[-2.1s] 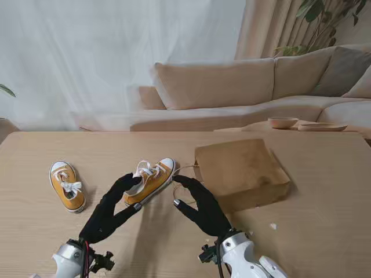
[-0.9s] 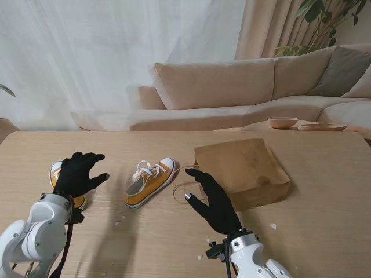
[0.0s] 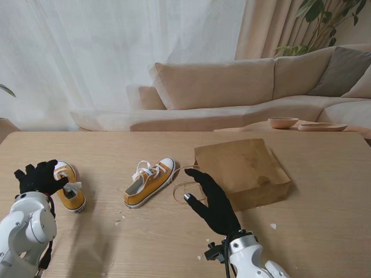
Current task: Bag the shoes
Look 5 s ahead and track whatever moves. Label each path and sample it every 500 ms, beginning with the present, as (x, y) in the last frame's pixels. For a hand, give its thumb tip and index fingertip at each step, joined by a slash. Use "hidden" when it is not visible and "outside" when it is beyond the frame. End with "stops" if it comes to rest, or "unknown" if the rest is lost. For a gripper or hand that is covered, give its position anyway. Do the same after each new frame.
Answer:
yellow canvas sneaker: (67, 187) (67, 187) (67, 187) (68, 187) (69, 187) (68, 188) (67, 192) (66, 194) (67, 193) (76, 188) (97, 173)
left robot hand: (67, 180)/(57, 162) (66, 184)/(49, 169) (69, 186)/(49, 173) (74, 186)/(53, 172) (73, 186)/(55, 169) (68, 186)/(57, 168) (66, 185)/(61, 168) (64, 185)/(56, 167) (64, 184)/(57, 172) (74, 181)/(66, 167) (94, 166)/(86, 151)

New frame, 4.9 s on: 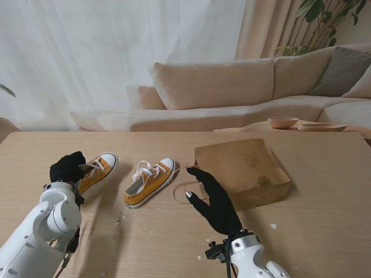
yellow canvas sneaker: (92, 175) (121, 162) (133, 162) (141, 161) (143, 164) (143, 167) stops
left robot hand: (88, 168)/(81, 153) (118, 155)/(111, 141) (131, 154)/(123, 141) (141, 153)/(132, 142) (142, 156)/(137, 146) (141, 158)/(140, 148) (141, 156)/(137, 142) (130, 166)/(127, 159) (135, 175)/(133, 160) (139, 176)/(133, 165) (138, 179)/(130, 169)
right robot hand: (187, 194)/(187, 169) (190, 193)/(190, 168) (192, 192)/(192, 168) (192, 191)/(192, 167) stops

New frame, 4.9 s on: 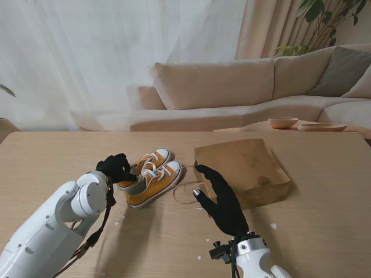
yellow canvas sneaker: (143, 169) (143, 169) (143, 169) (144, 169) (147, 167) (150, 166) (153, 166) (147, 164) (142, 161) (135, 163) (129, 162)
yellow canvas sneaker: (154, 185) (154, 185) (154, 185) (154, 185) (155, 185) (157, 184) (158, 185) (151, 183) (143, 183) (134, 186) (128, 186)
left robot hand: (138, 178)/(129, 169) (140, 183)/(134, 169) (143, 184)/(137, 166) (144, 185)/(138, 166) (145, 184)/(141, 165) (146, 184)/(144, 163) (144, 185)/(146, 162) (136, 184)/(138, 158) (126, 184)/(132, 154) (116, 188)/(123, 155) (110, 188)/(117, 154)
right robot hand: (195, 192)/(195, 167) (195, 192)/(195, 167) (195, 192)/(195, 167) (195, 192)/(195, 167) (195, 191)/(195, 167) (195, 191)/(195, 167) (194, 191)/(194, 167) (193, 191)/(193, 167) (192, 195)/(190, 172) (188, 192)/(182, 176) (182, 190)/(179, 179)

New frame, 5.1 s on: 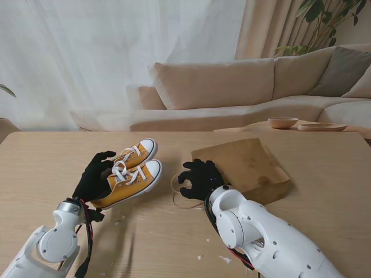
yellow canvas sneaker: (128, 161) (126, 160) (126, 160) (126, 161) (126, 161) (126, 162) (130, 167) (139, 181) (149, 190) (160, 193) (168, 192)
yellow canvas sneaker: (127, 185) (126, 185) (125, 185) (124, 185) (124, 185) (125, 186) (129, 191) (138, 205) (148, 213) (157, 216) (166, 213)
brown paper bag: (239, 177) (239, 177) (239, 177) (239, 177) (239, 177) (237, 177) (236, 178) (234, 178) (232, 179) (228, 181) (225, 182)
left robot hand: (109, 187)/(115, 153) (107, 187)/(114, 153) (107, 186)/(113, 153) (106, 186)/(113, 153) (106, 186)/(114, 153) (107, 187)/(114, 154) (111, 192)/(119, 159) (120, 204)/(131, 171) (130, 212)/(142, 180) (140, 216)/(152, 184) (151, 214)/(160, 182)
right robot hand: (181, 190)/(179, 180) (177, 189)/(175, 177) (168, 197)/(170, 186) (169, 197)/(176, 182) (171, 200)/(178, 186) (171, 200)/(174, 189) (171, 188)/(177, 184) (174, 179)/(181, 183) (173, 176)/(182, 183) (169, 177)/(178, 184) (164, 179)/(173, 187)

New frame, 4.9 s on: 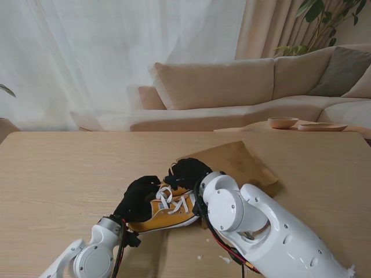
yellow canvas sneaker: (168, 192) (173, 190) (175, 191) (177, 191) hidden hidden hidden hidden hidden hidden hidden
yellow canvas sneaker: (165, 214) (172, 209) (175, 210) (180, 211) (183, 212) (186, 211) (187, 210) (188, 209) (187, 209) (185, 208) (183, 206)
brown paper bag: (226, 182) (216, 185) (214, 185) (210, 187) (207, 190) (205, 191) (205, 192) (200, 192) (196, 192) (194, 191) (193, 189)
left robot hand: (151, 214)/(160, 182) (157, 210)/(164, 178) (161, 211)/(168, 182) (167, 212)/(173, 185) (171, 213)/(177, 188) (174, 211)/(179, 188) (176, 209)/(181, 187) (176, 208)/(181, 186) (175, 207)/(179, 184) (173, 205)/(177, 182) (171, 202)/(173, 179)
right robot hand: (165, 180)/(174, 187) (157, 174)/(164, 183) (154, 172)/(162, 181) (149, 173)/(157, 182) (143, 175)/(152, 184) (139, 177)/(149, 187) (138, 181)/(147, 191) (136, 190)/(146, 199) (143, 197)/(153, 202) (150, 202)/(160, 206) (150, 206)/(157, 205)

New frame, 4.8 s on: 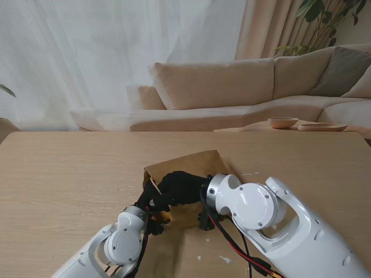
yellow canvas sneaker: (183, 206) (183, 204) hidden hidden hidden hidden hidden hidden hidden (194, 214) (194, 214)
brown paper bag: (192, 189) (193, 188) (195, 191) (198, 197) (203, 204) (207, 206) (208, 206) (207, 205) (205, 204) (202, 202) (200, 201)
left robot hand: (171, 203)/(174, 180) (171, 201)/(171, 177) (174, 205)/(177, 181) (179, 208)/(183, 185) (184, 209)/(189, 187) (187, 209)/(192, 188) (189, 209)/(194, 188) (186, 209)/(191, 187) (184, 208)/(189, 186) (178, 207)/(184, 184) (175, 206)/(181, 183)
right robot hand: (150, 203)/(160, 207) (148, 212)/(152, 202) (139, 210)/(145, 208) (132, 212)/(141, 215) (137, 211)/(146, 215) (140, 209)/(148, 214) (138, 212)/(146, 216) (139, 211)/(148, 215) (141, 210)/(149, 214) stops

